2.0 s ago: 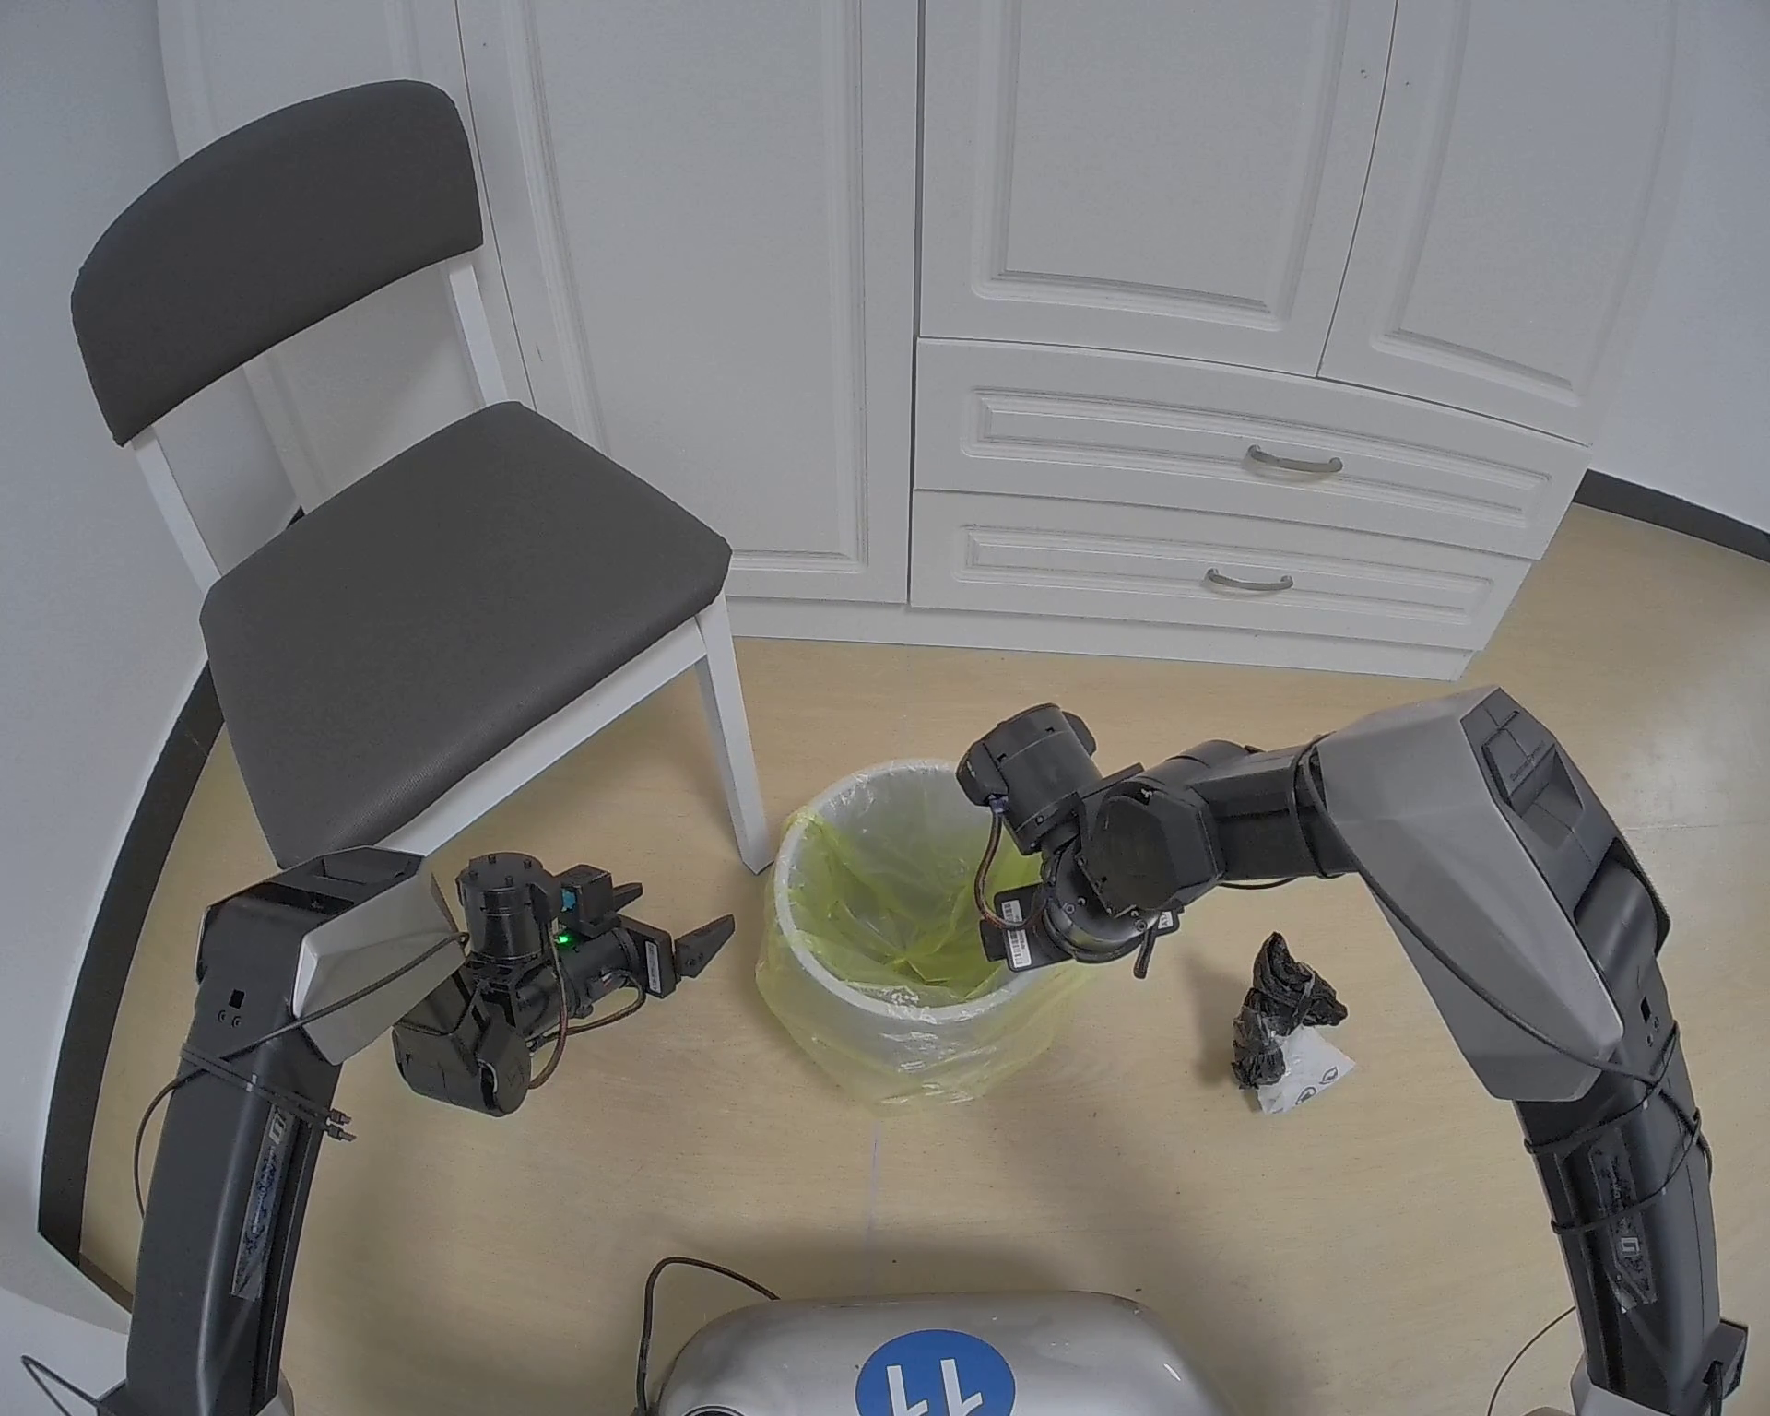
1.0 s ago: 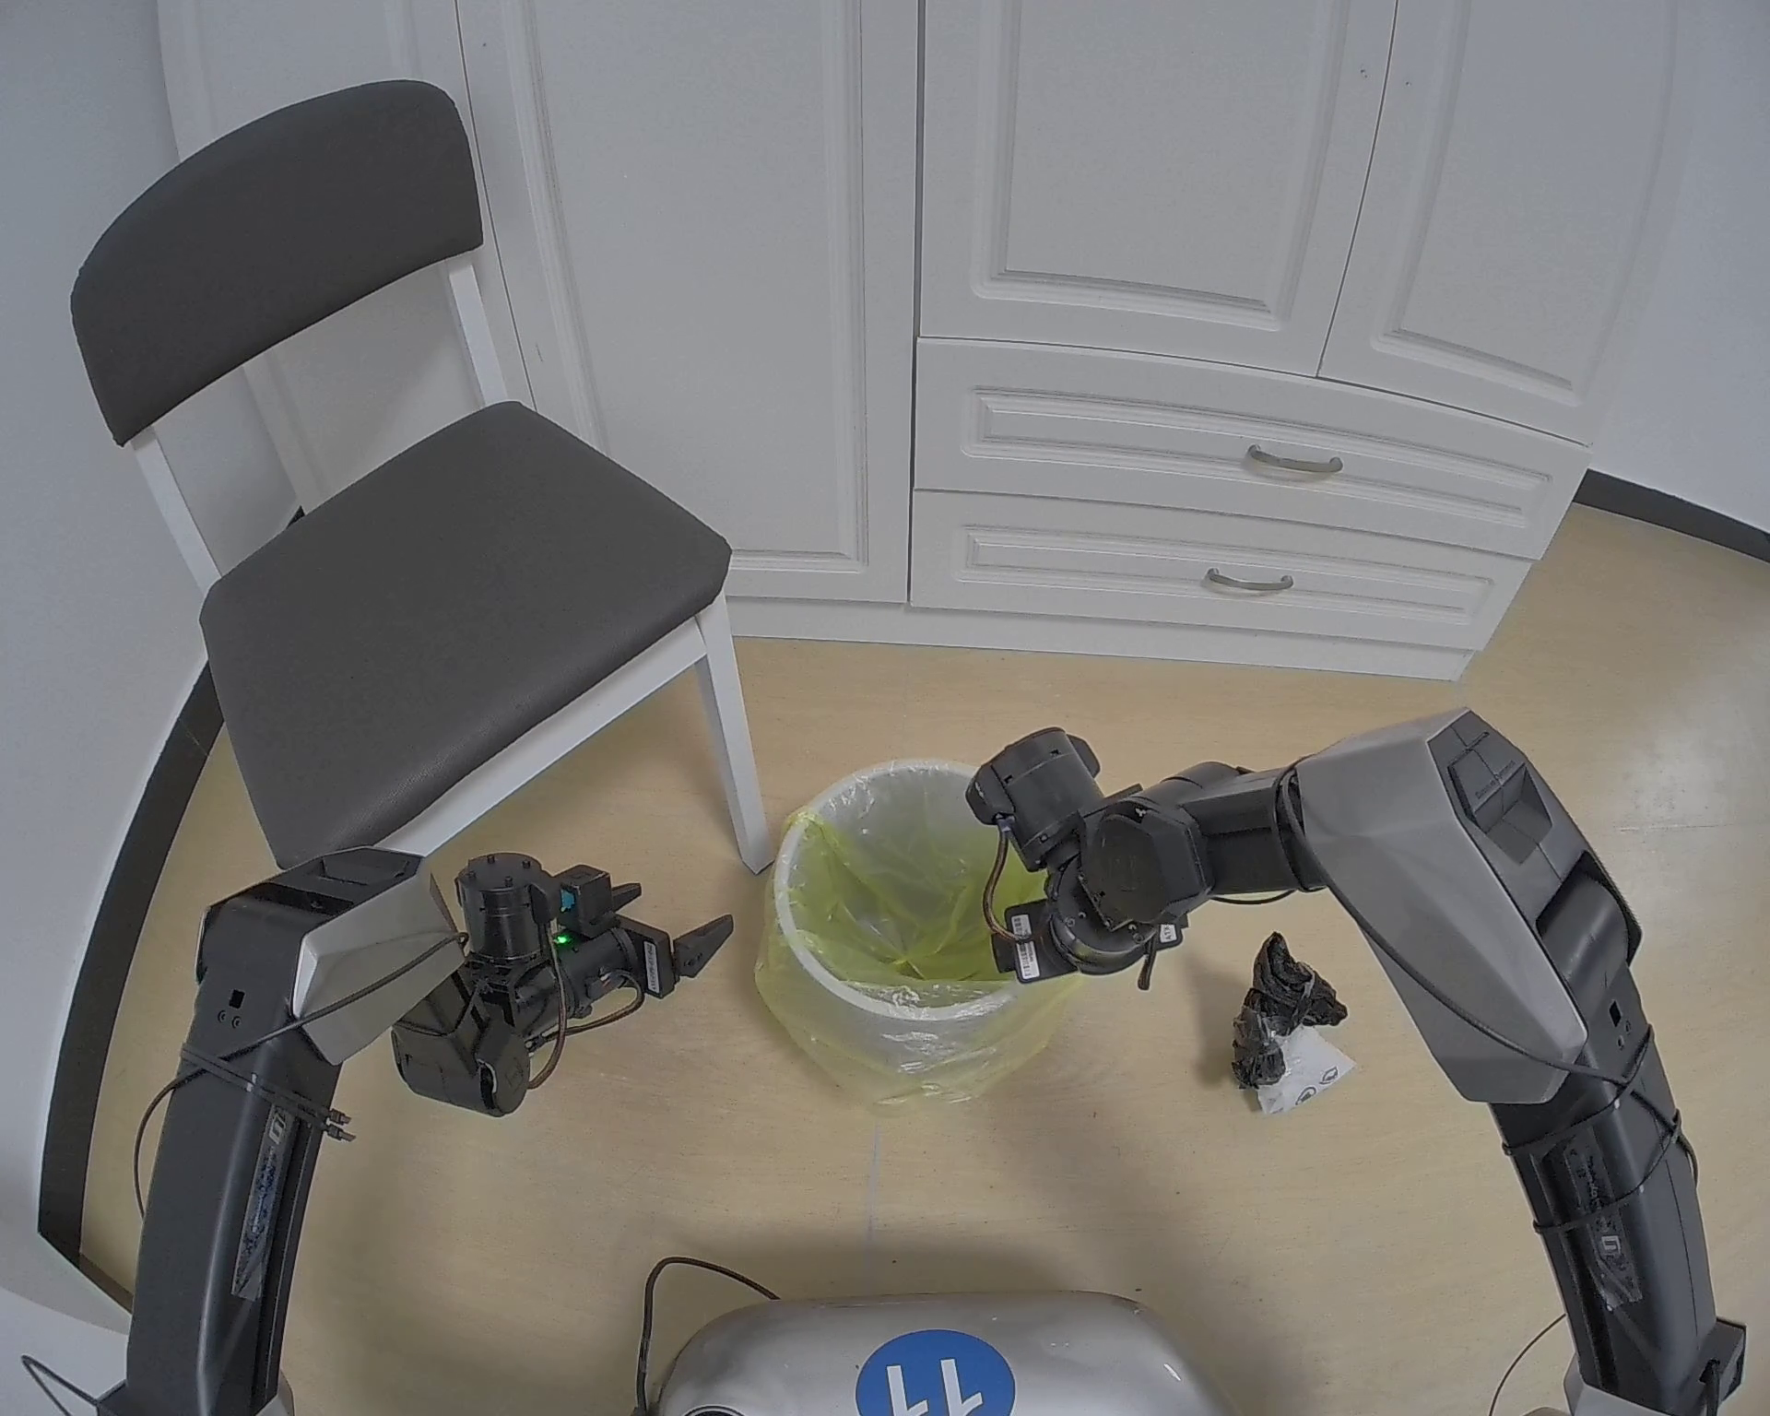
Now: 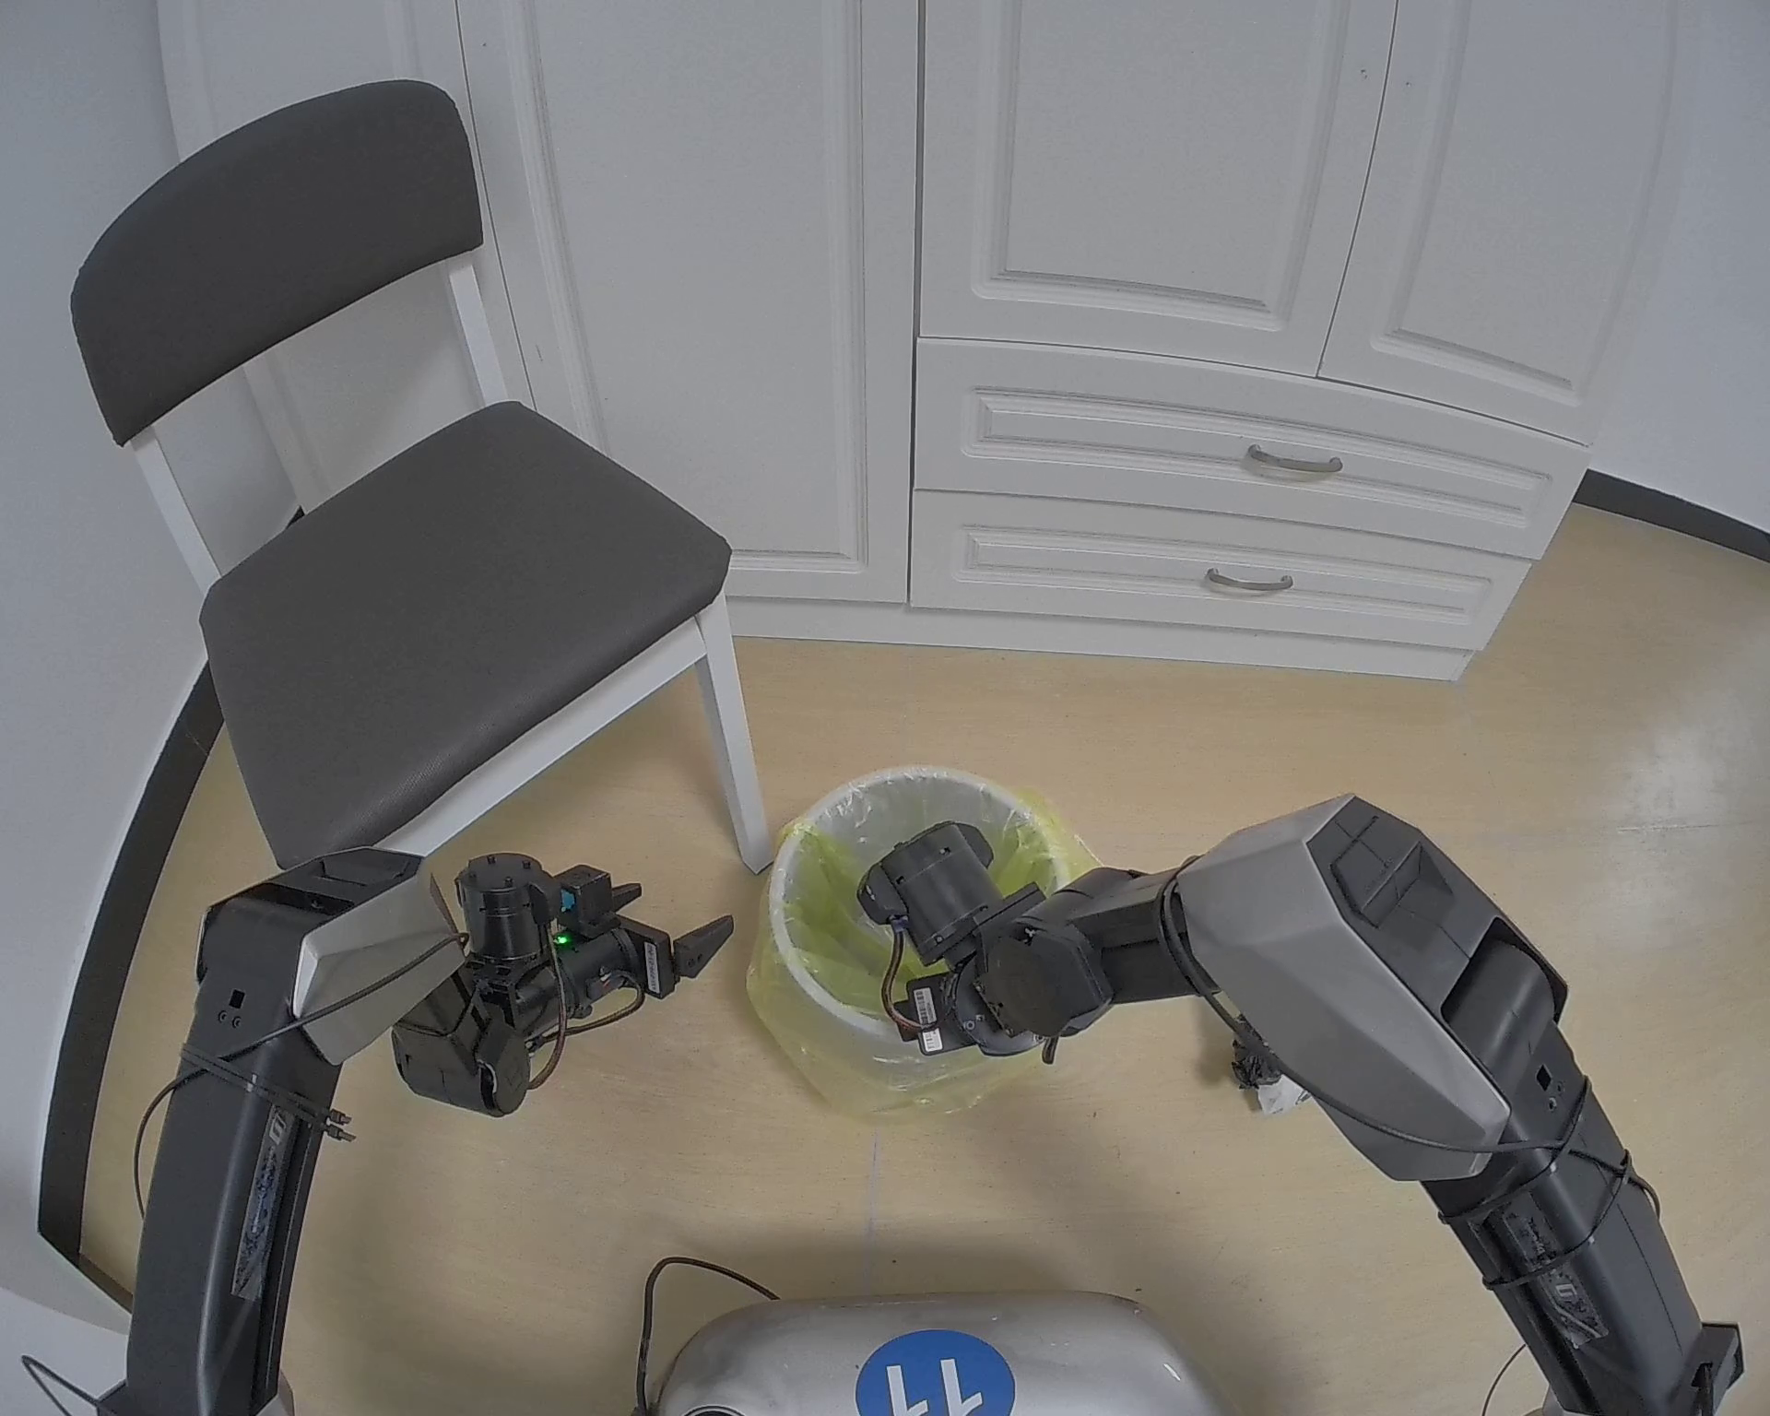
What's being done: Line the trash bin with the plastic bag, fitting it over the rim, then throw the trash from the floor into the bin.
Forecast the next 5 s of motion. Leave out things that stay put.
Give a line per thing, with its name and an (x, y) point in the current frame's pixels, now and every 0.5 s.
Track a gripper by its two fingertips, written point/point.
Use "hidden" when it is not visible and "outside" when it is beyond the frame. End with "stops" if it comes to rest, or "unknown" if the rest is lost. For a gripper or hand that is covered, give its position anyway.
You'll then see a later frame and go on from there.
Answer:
robot's left gripper: (639, 888)/(727, 918) (624, 896)/(716, 930) (597, 955)/(701, 1002) (536, 833)/(657, 894) (485, 868)/(610, 933) (410, 857)/(533, 909) (375, 793)/(496, 839) (368, 785)/(489, 830) (341, 754)/(460, 791) (304, 741)/(422, 790) (316, 762)/(435, 815)
robot's right gripper: (929, 1013)/(1053, 982) (956, 938)/(1093, 913) (1054, 859)/(1209, 842) (1283, 768)/(1428, 750) (1357, 779)/(1503, 731) (1341, 858)/(1479, 829) (1314, 887)/(1428, 889) (1264, 967)/(1360, 978) (1261, 947)/(1350, 964) (1251, 966)/(1336, 959) (1259, 1011)/(1340, 1001)

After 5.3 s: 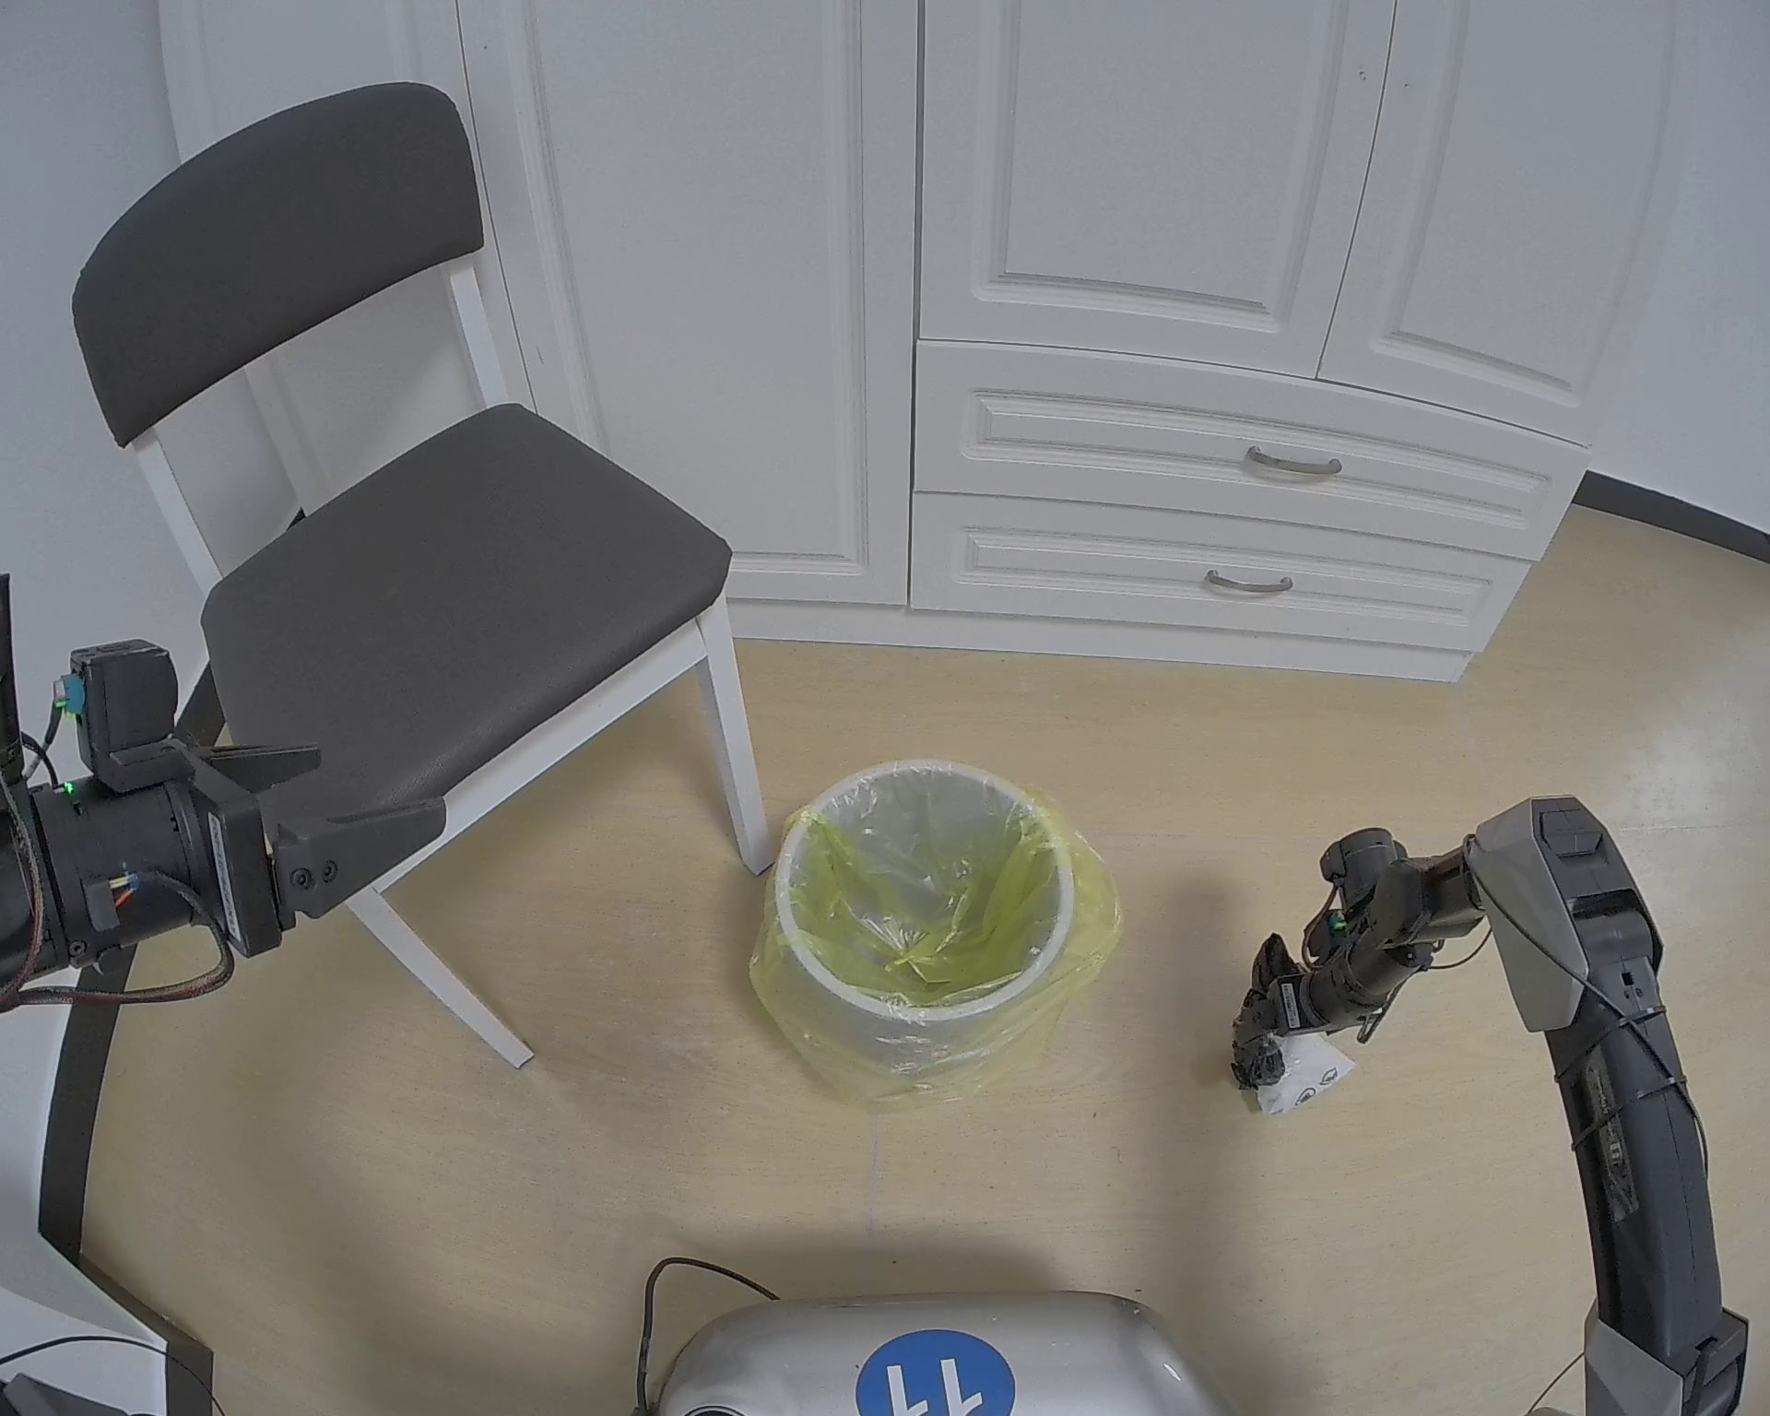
crumpled black wrapper with white label: (1289, 1026) (1288, 1026) (1289, 1025) (1294, 1011) (1292, 980) (1292, 966) (1293, 957) (1294, 949) (1199, 893) (1087, 802) (1013, 801)
robot's left gripper: (315, 753)/(434, 806) (312, 749)/(431, 804) (309, 753)/(428, 809) (324, 770)/(444, 833) (315, 764)/(435, 829) (300, 753)/(419, 820) (269, 733)/(385, 804) (230, 709)/(342, 786) (218, 702)/(327, 781) (209, 696)/(317, 776) (198, 689)/(304, 771)
robot's right gripper: (1245, 1040)/(1327, 1029) (1234, 1043)/(1316, 1033) (1263, 1042)/(1290, 1038) (1294, 1009)/(1300, 1008) (1277, 1000)/(1282, 1000) (1273, 931)/(1279, 930) (1301, 904)/(1306, 900) (1308, 986)/(1312, 978) (1232, 1025)/(1237, 1016) (1070, 856)/(1075, 853) (972, 695)/(978, 699)

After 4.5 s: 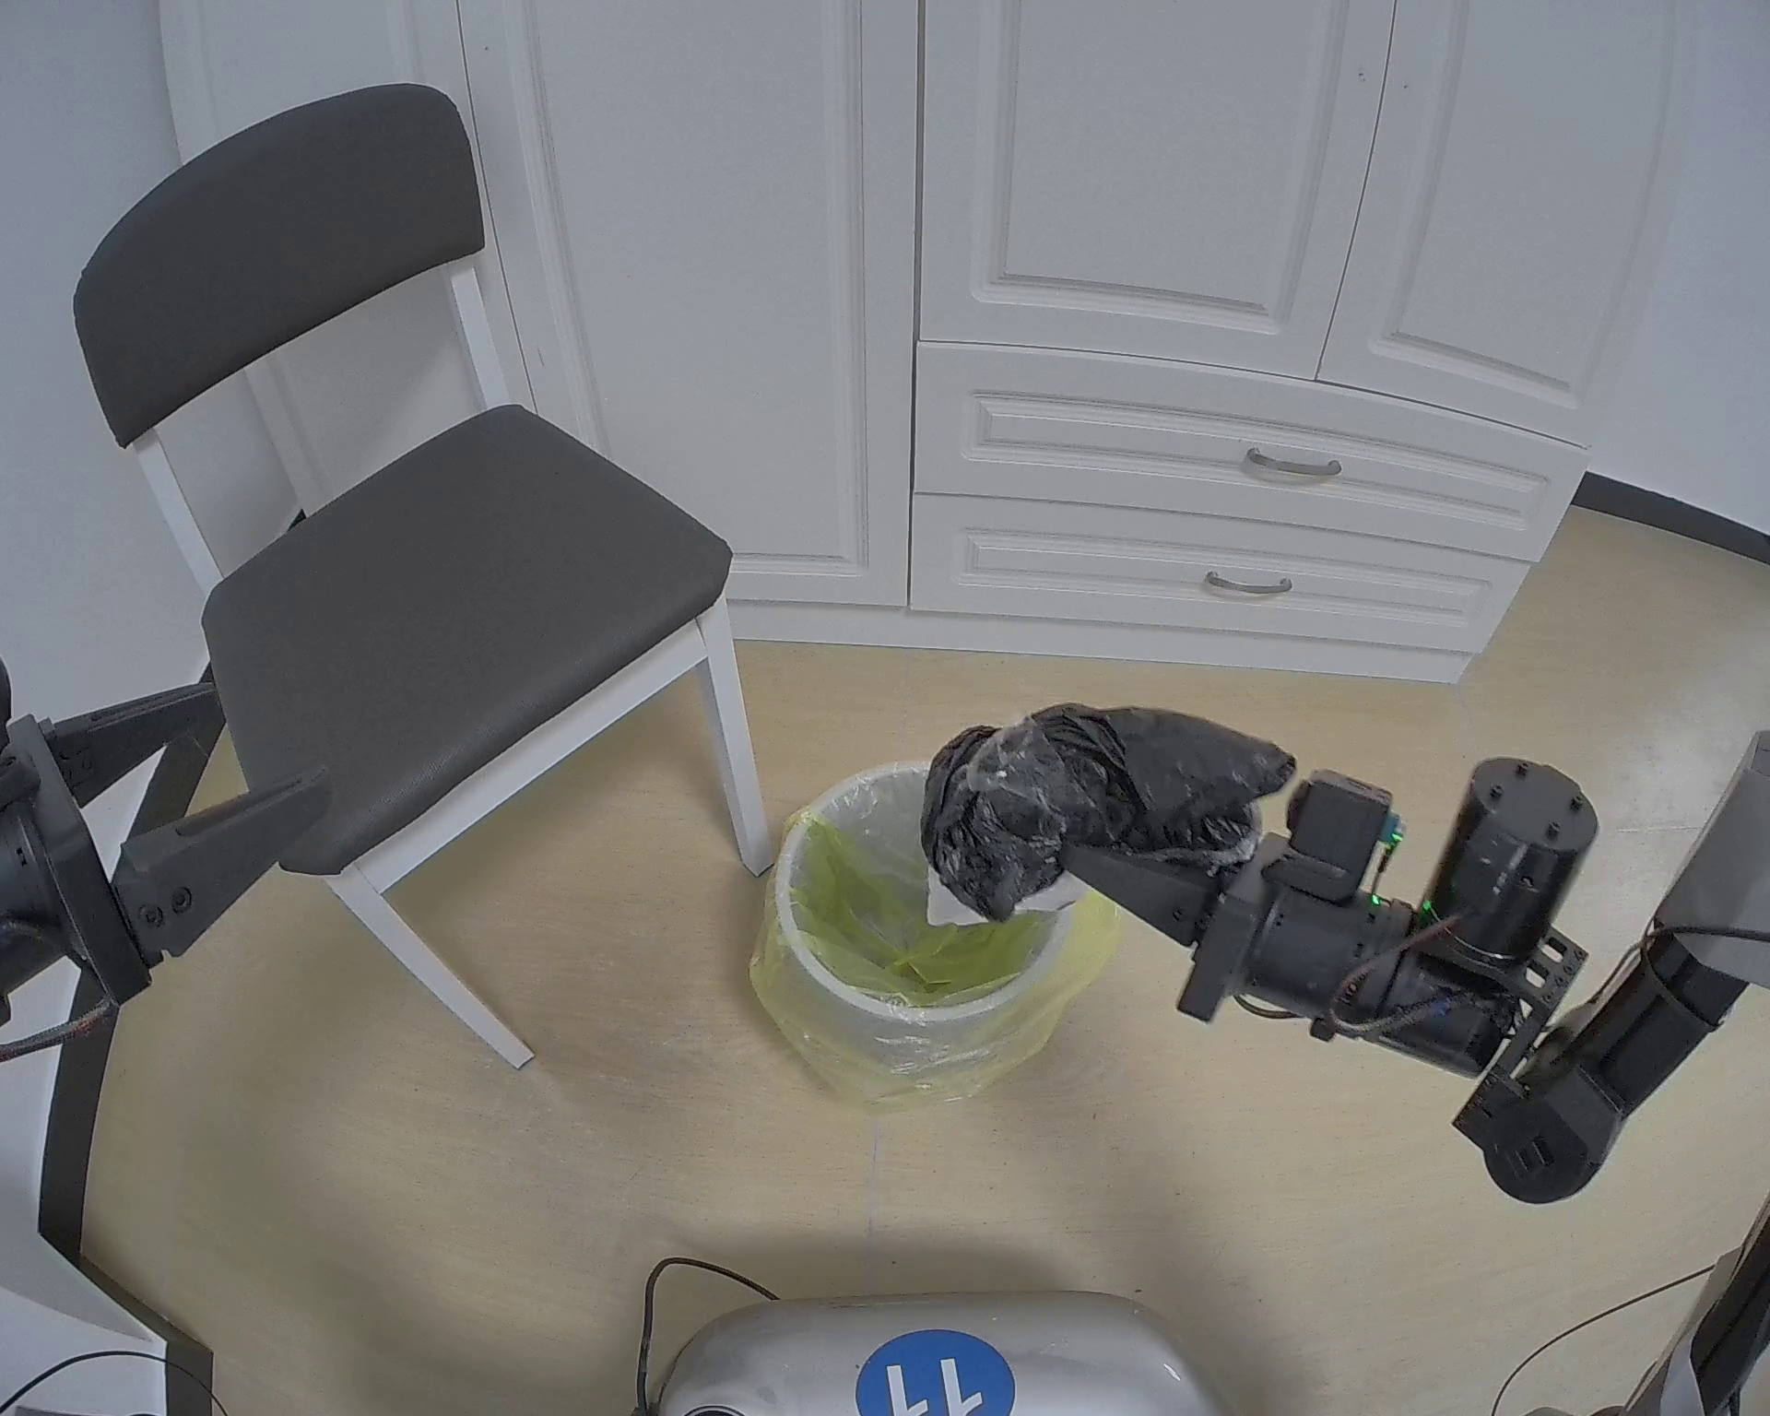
crumpled black wrapper with white label: (1087, 802) (1013, 801) (939, 800) (932, 832) (942, 872) (951, 901) (946, 900) (932, 889) (938, 903) (898, 901) (886, 907)
robot's left gripper: (209, 696)/(317, 776) (198, 689)/(304, 771) (206, 690)/(313, 773) (238, 643)/(370, 699) (277, 676)/(414, 738) (285, 682)/(422, 745) (291, 687)/(428, 751) (286, 682)/(423, 745) (295, 691)/(432, 758) (292, 678)/(430, 744) (292, 677)/(431, 743)
robot's right gripper: (1070, 856)/(1075, 853) (972, 695)/(978, 699) (898, 774)/(904, 778) (896, 853)/(902, 856) (911, 856)/(916, 859) (935, 908)/(941, 911) (937, 927)/(942, 929) (917, 910)/(923, 911) (934, 932)/(940, 931) (921, 923)/(957, 917) (887, 920)/(994, 904)

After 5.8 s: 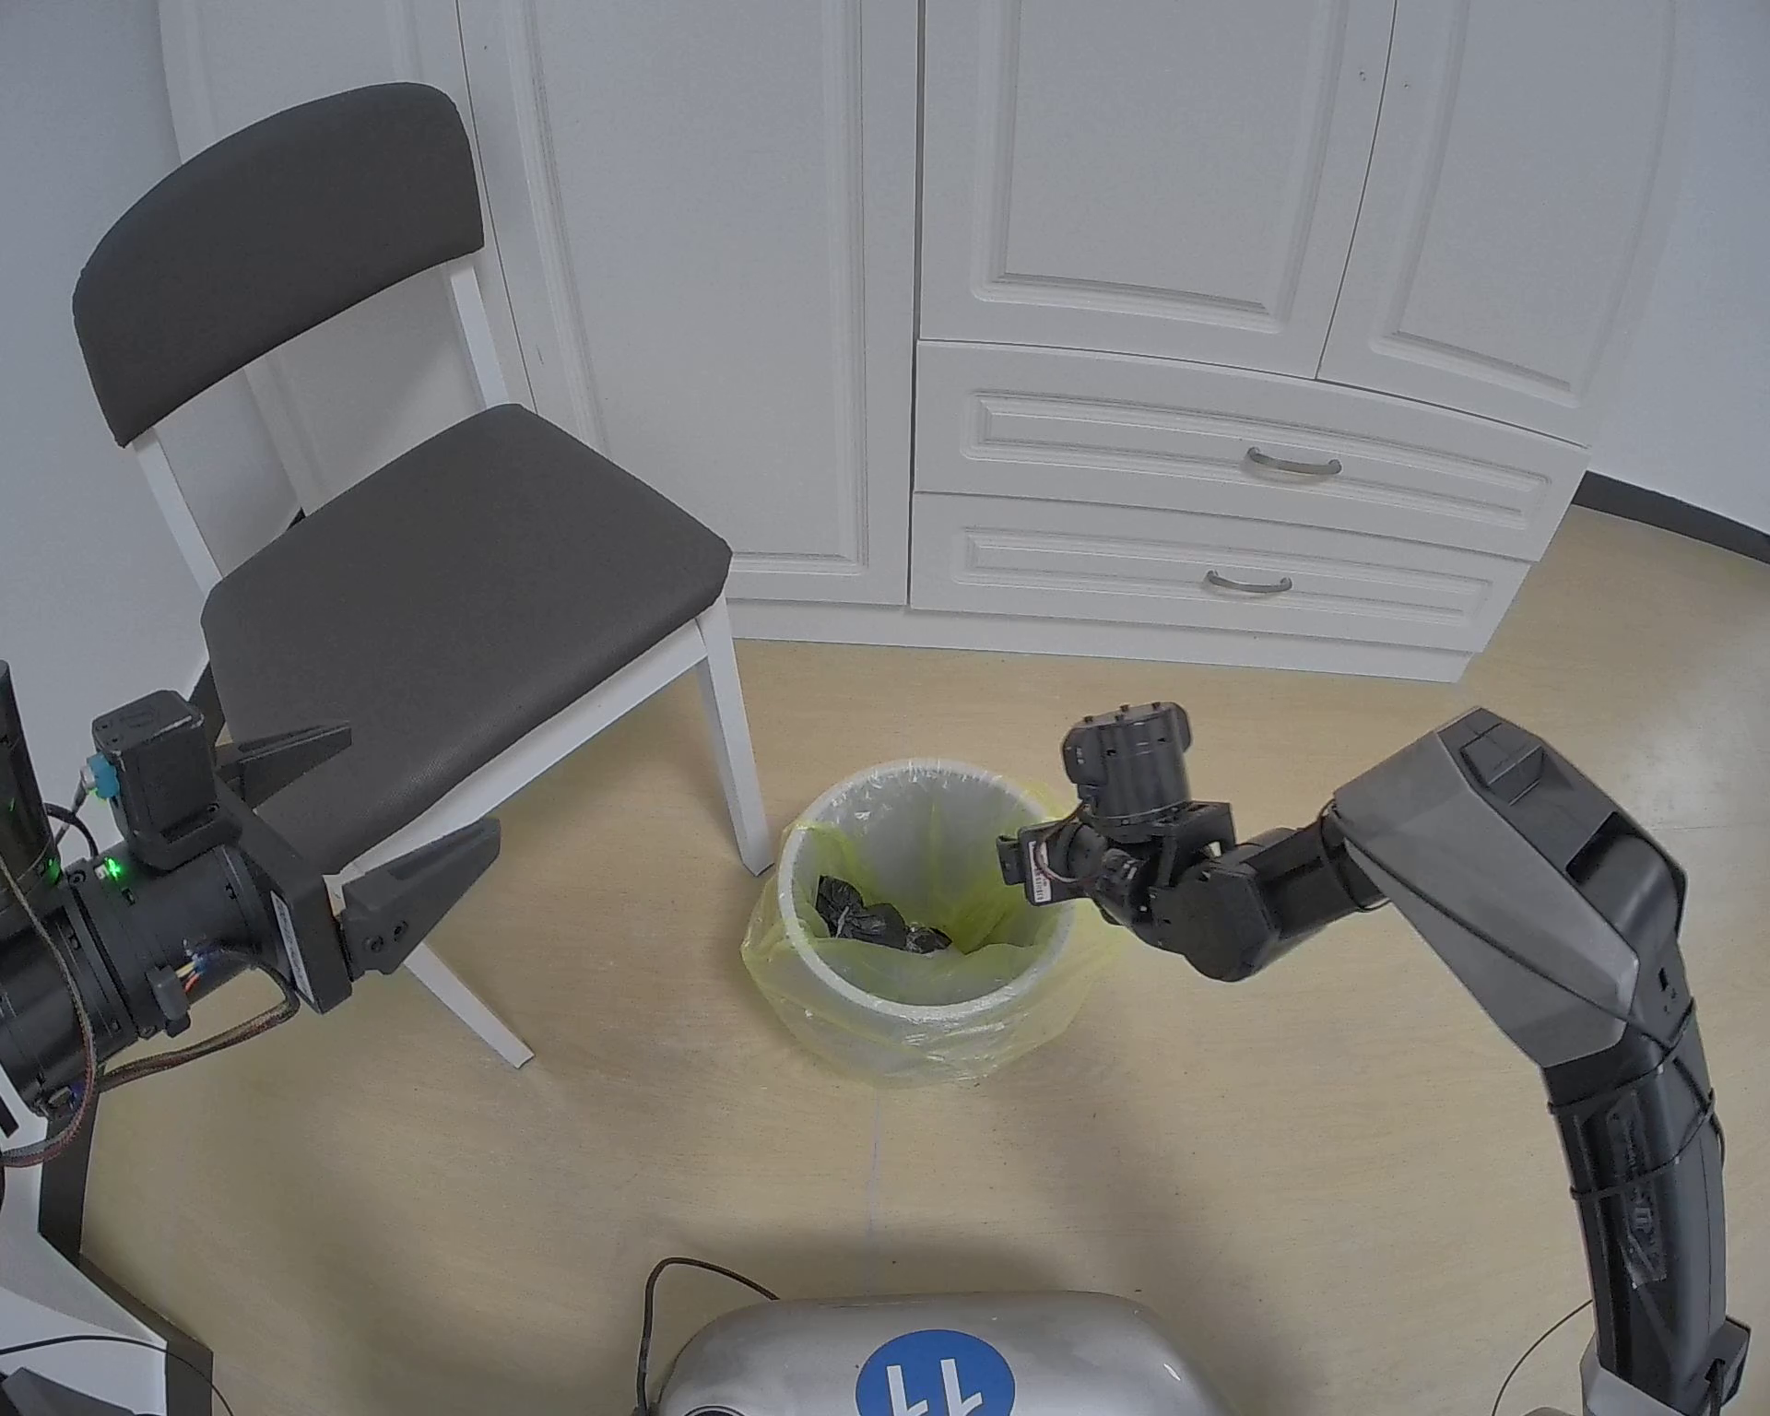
robot's left gripper: (346, 733)/(489, 825) (364, 771)/(510, 865) (217, 757)/(354, 789) (111, 693)/(235, 692) (7, 591)/(105, 542) outside outside outside outside outside outside/(94, 1164)
robot's right gripper: (1011, 843)/(1129, 820) (1147, 841)/(1264, 813) (1368, 885)/(1484, 865) (1464, 726)/(1575, 753) (1615, 620)/(1722, 663) outside outside outside outside outside (1722, 1140)/outside

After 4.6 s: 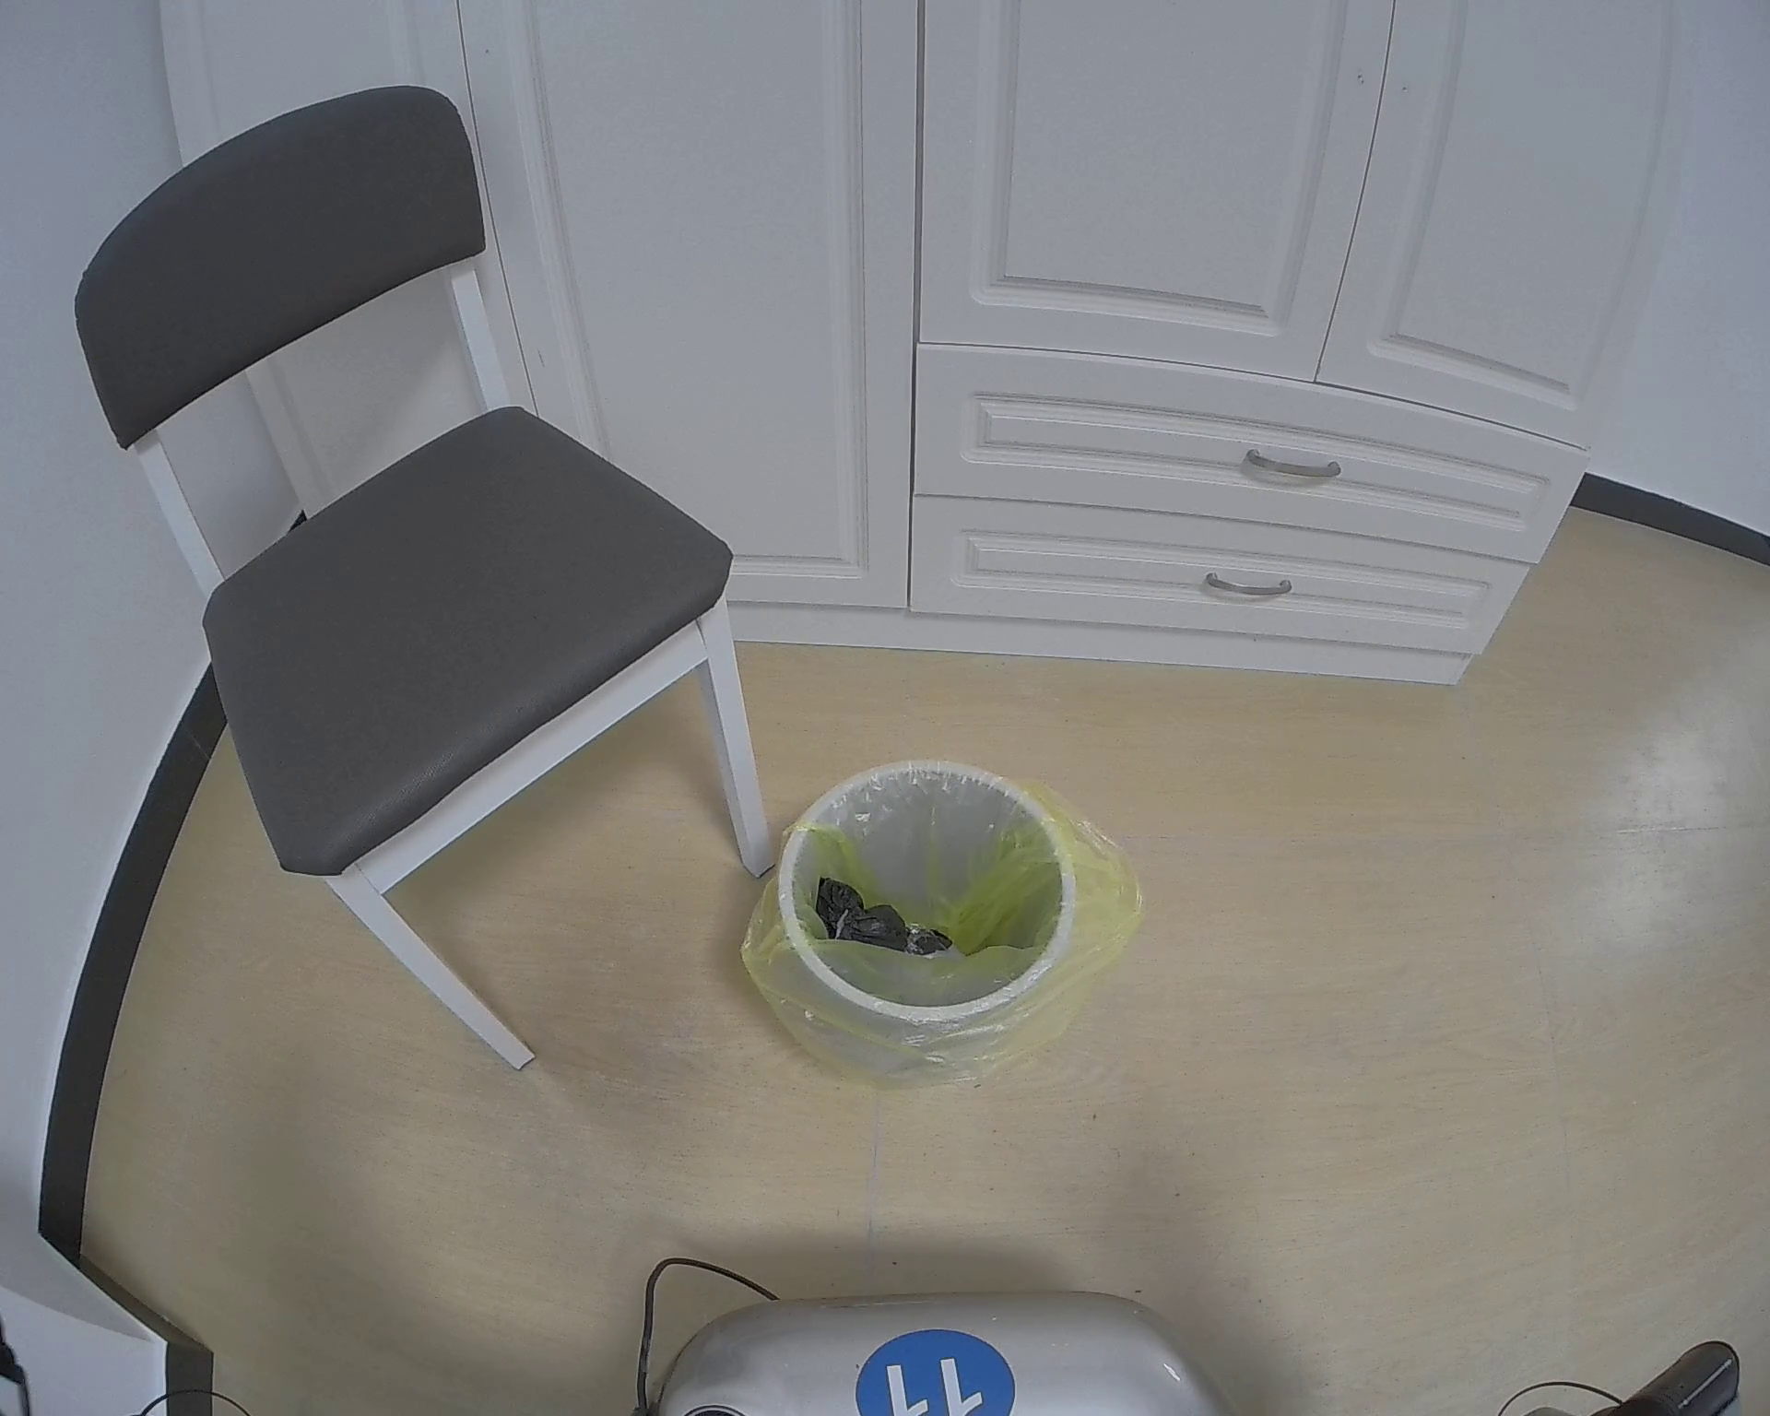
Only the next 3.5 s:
robot's left gripper: outside (17, 1138)/(131, 1190) (53, 1172)/(173, 1225) (81, 1187)/(209, 1255) stops
robot's right gripper: outside (1710, 1149)/outside (1673, 1181)/(1746, 1130) (1682, 1169)/(1761, 1124) (1662, 1191)/(1761, 1115) (1648, 1206)/(1752, 1119) (1644, 1210)/(1737, 1148) unknown

